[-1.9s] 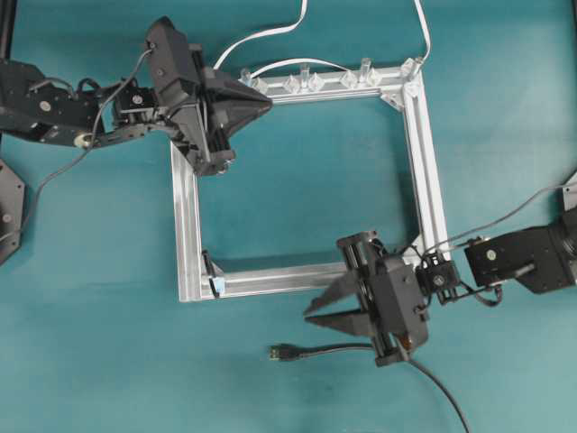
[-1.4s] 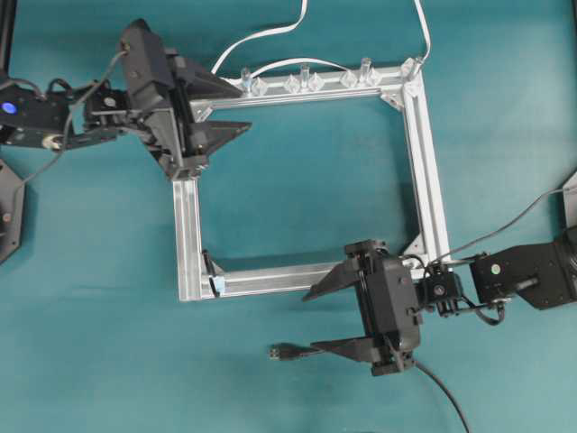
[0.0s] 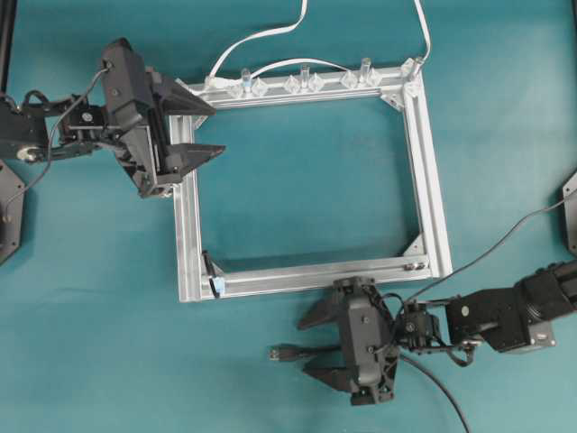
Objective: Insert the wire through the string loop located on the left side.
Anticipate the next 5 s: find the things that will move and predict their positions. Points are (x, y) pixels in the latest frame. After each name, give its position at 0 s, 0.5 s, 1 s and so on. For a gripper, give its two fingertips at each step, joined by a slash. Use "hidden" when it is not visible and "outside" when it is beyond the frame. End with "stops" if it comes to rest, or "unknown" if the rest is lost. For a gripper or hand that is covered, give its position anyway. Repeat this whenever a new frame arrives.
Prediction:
black USB cable: (384, 350) (384, 350) (384, 350) (386, 350) (395, 351) (402, 329) (400, 323) (398, 318) (397, 302) (394, 293) (390, 289)
robot's left gripper: (212, 105)/(226, 157) (209, 104)/(223, 156) (209, 102)/(223, 154) (208, 102)/(222, 155) (209, 109)/(222, 162) (211, 117)/(222, 170) (193, 118)/(204, 172) (182, 118)/(193, 172) (181, 124)/(190, 179) (178, 131)/(187, 185) (177, 139)/(184, 194)
robot's right gripper: (303, 378)/(300, 327) (307, 370)/(305, 339) (313, 362)/(312, 352) (313, 362)/(312, 353) (315, 368)/(314, 358) (307, 341)/(306, 331) (295, 337)/(294, 326) (292, 328)/(292, 317) (290, 302)/(290, 292) (286, 282)/(285, 273) (281, 283)/(280, 273)

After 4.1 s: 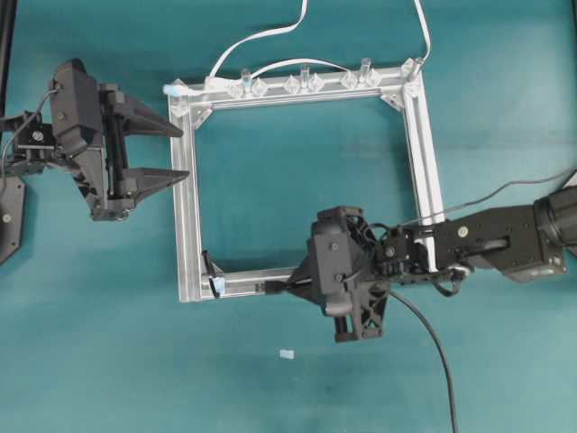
black USB cable: (397, 296) (393, 292) (390, 289) (390, 289) (387, 289) (376, 289) (365, 289) (355, 289) (347, 290) (339, 290) (339, 290)
robot's left gripper: (180, 127)/(189, 182) (177, 135)/(185, 189) (177, 139)/(184, 194) (175, 142)/(182, 197) (155, 142)/(161, 198) (141, 145)/(146, 201) (140, 152)/(144, 208) (139, 152)/(143, 209) (140, 153)/(143, 209) (141, 166)/(141, 224) (134, 209)/(126, 265)
robot's right gripper: (289, 295)/(288, 285) (284, 282)/(284, 272) (281, 283)/(281, 273) (281, 283)/(280, 273) (281, 283)/(280, 273) (279, 282)/(279, 273) (253, 282)/(253, 272) (228, 284)/(228, 274) (211, 286)/(211, 276) stops

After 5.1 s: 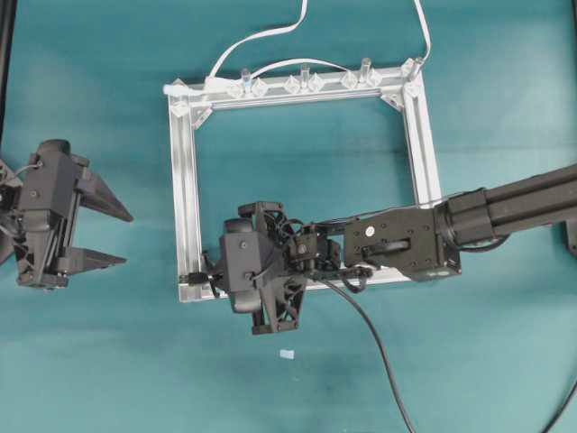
black USB cable: (339, 290) (339, 290) (339, 290) (339, 290) (339, 290) (339, 290) (340, 291) (343, 297) (347, 302) (346, 312) (341, 330)
robot's left gripper: (130, 213)/(122, 269) (142, 214)/(133, 271) (172, 236)/(164, 292) (197, 251)/(189, 306) (199, 254)/(192, 307) (199, 272)/(197, 290) (199, 272)/(197, 290) (200, 272)/(198, 290) (200, 272)/(198, 290) (180, 269)/(177, 287) (150, 274)/(147, 292)
robot's right gripper: (210, 286)/(210, 277) (210, 286)/(209, 276) (209, 286)/(209, 276) (209, 285)/(209, 275) (209, 284)/(209, 275) (211, 284)/(211, 274) (212, 285)/(212, 275) (217, 311)/(213, 250) stops

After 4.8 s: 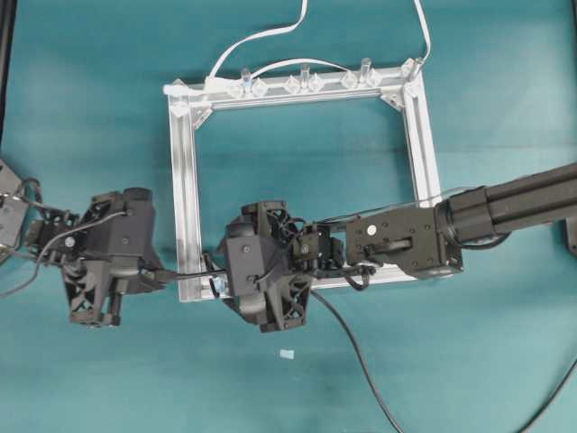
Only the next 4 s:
black USB cable: (342, 322) (340, 342) (338, 361) (336, 376) (338, 383) stops
robot's left gripper: (163, 271)/(160, 288) (129, 274)/(126, 292) (111, 269)/(108, 287) (109, 268)/(106, 286) (107, 256)/(102, 297) (104, 252)/(99, 298) (110, 253)/(103, 299) (121, 246)/(114, 292) (131, 213)/(126, 261)
robot's right gripper: (219, 311)/(215, 250) (220, 311)/(216, 250) (221, 311)/(217, 251) (221, 311)/(217, 251) (221, 311)/(217, 251) (221, 310)/(217, 250) (220, 306)/(217, 246) (240, 273)/(240, 211) (251, 258)/(253, 194)

